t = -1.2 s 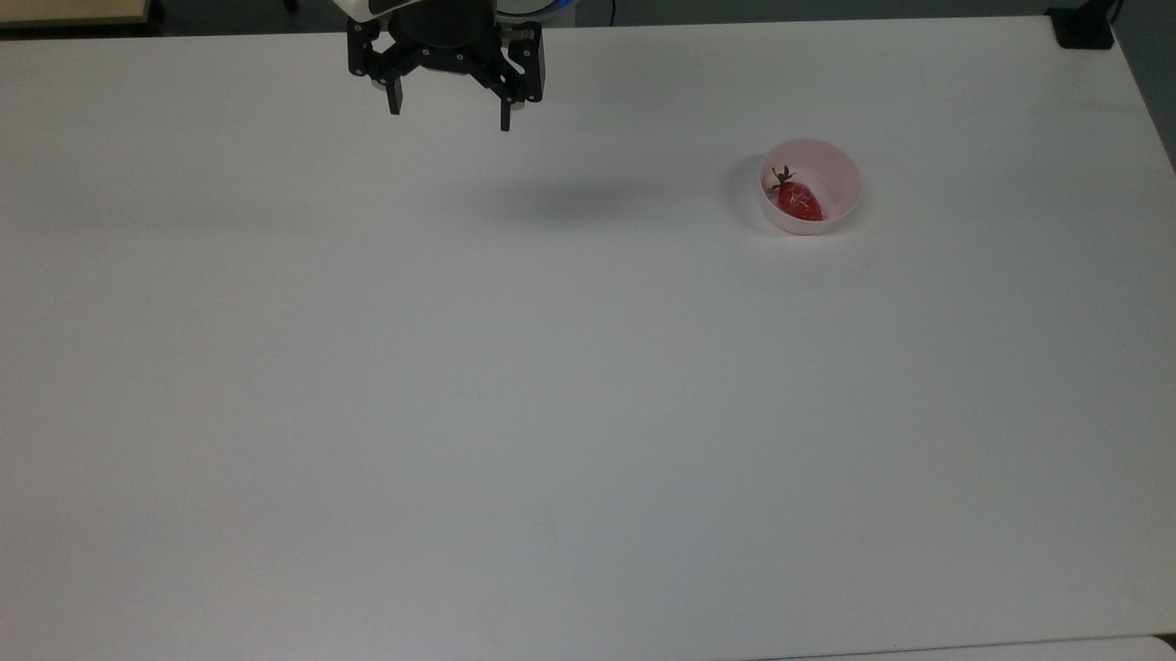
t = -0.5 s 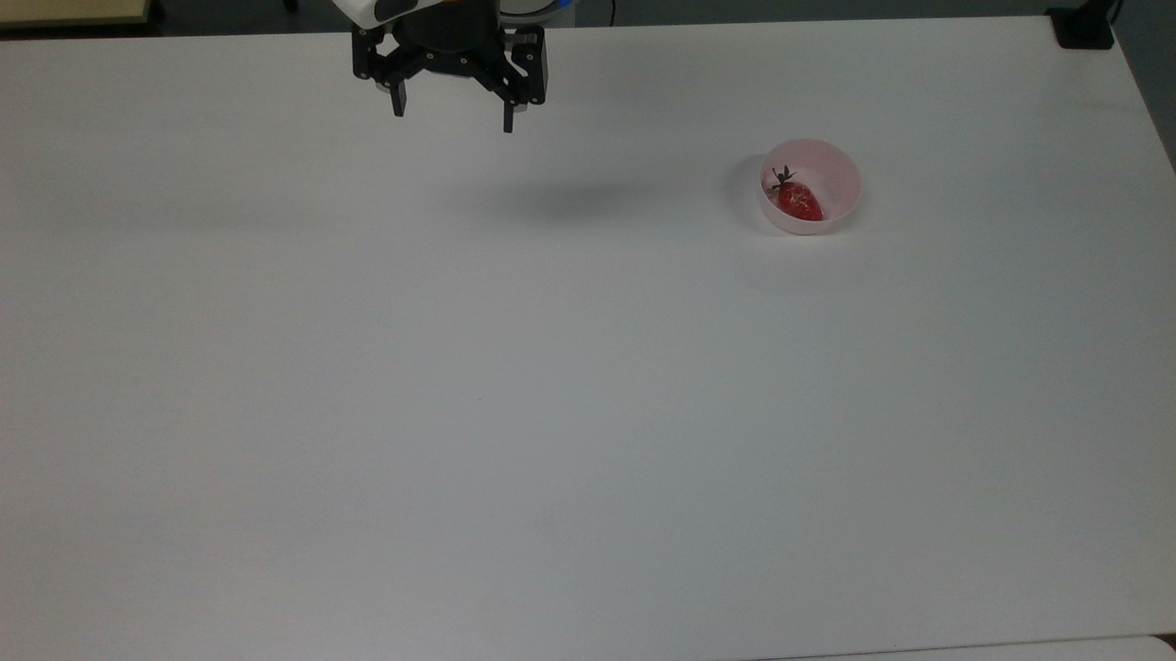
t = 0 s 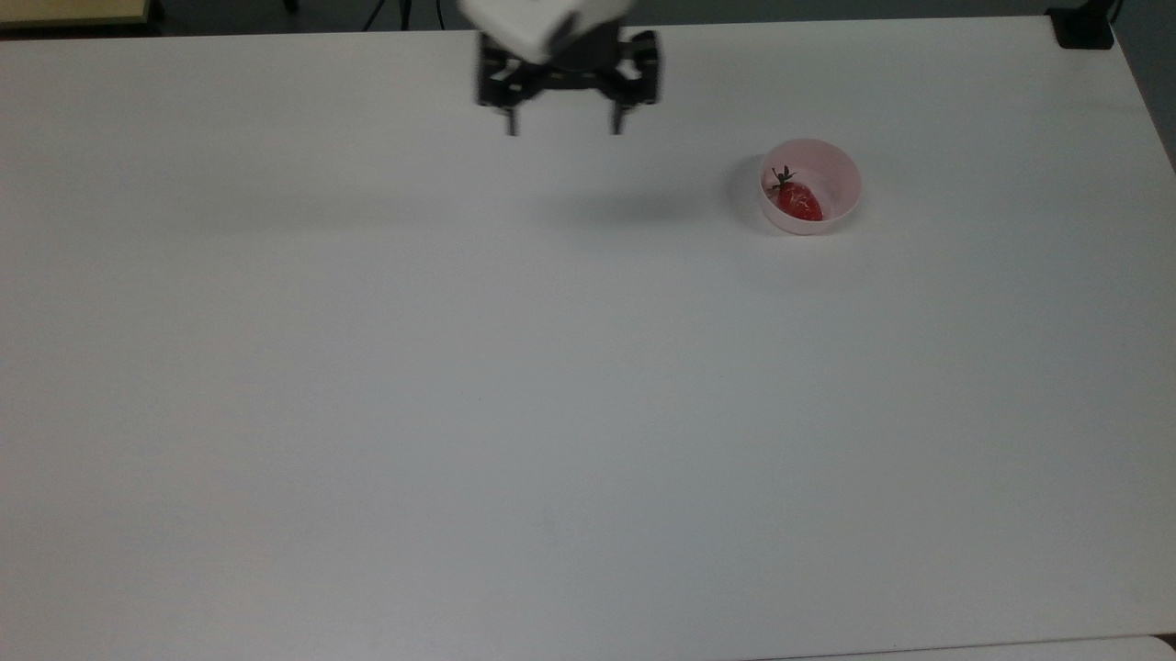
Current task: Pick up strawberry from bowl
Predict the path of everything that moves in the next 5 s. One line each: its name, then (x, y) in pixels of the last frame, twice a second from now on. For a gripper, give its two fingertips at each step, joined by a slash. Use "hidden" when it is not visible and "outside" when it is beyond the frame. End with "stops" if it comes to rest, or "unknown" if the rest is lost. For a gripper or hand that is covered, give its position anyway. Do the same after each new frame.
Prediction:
red strawberry: (796, 198) (796, 198) (796, 198) (796, 198) (797, 198) (805, 196) (815, 193) (800, 173) (652, 154) (566, 176) (523, 169)
gripper: (516, 127)/(611, 126) (704, 169)/(782, 147) (797, 201)/(854, 172) (803, 200)/(848, 169) (788, 202)/(821, 173) (784, 199)/(803, 180) (793, 198)/(809, 181) (795, 158)/(818, 144) (614, 136)/(644, 126) (551, 157)/(579, 150) (511, 165)/(579, 153)

